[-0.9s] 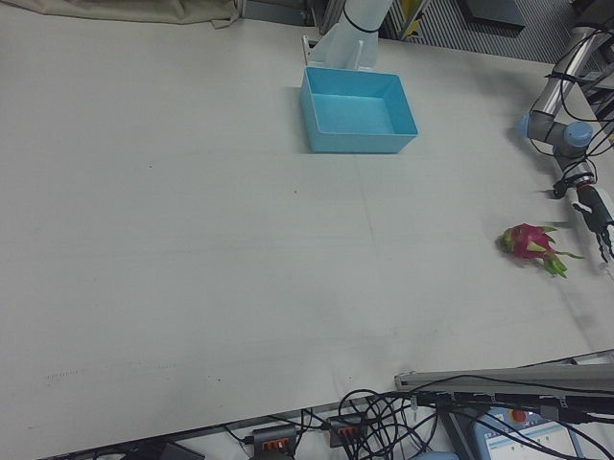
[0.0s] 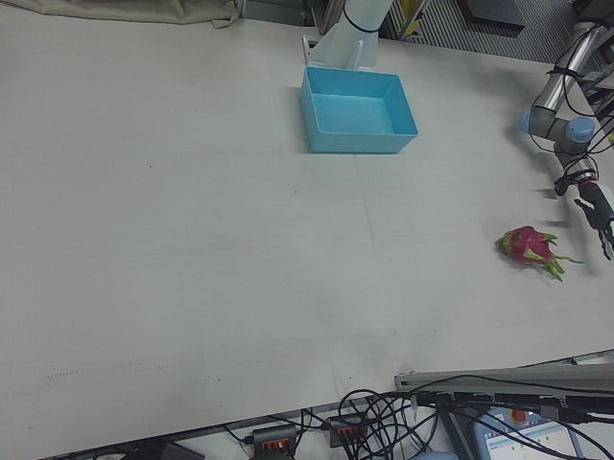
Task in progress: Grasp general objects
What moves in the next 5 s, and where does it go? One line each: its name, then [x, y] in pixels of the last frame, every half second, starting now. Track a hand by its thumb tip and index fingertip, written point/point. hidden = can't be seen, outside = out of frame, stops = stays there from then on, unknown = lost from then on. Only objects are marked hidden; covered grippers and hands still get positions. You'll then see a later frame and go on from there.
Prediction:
five-fingered robot hand: [575, 199]/[609, 260] [575, 199]/[609, 259] [568, 195]/[602, 259] [560, 190]/[594, 259] [531, 200]/[576, 266] [509, 208]/[559, 272] [501, 212]/[544, 276] [497, 214]/[538, 276] [494, 216]/[533, 276] [490, 218]/[528, 276] [489, 221]/[527, 278]

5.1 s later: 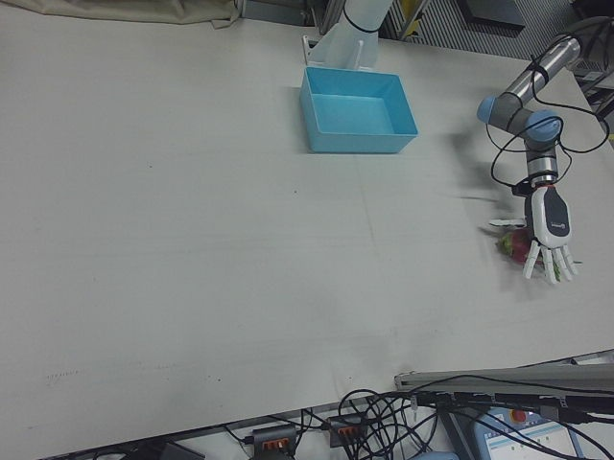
pink dragon fruit: [531, 248] [531, 250] [534, 250] [538, 249] [543, 247] [539, 237] [529, 220] [514, 201] [467, 171] [420, 140] [397, 116]
five-fingered robot hand: [489, 222]/[527, 278] [489, 228]/[533, 281] [492, 229]/[535, 282] [497, 226]/[534, 275] [503, 223]/[531, 264] [501, 210]/[524, 249] [494, 188]/[514, 230] [483, 164]/[499, 210] [450, 129]/[450, 173] [417, 94]/[400, 137] [403, 70]/[378, 109]

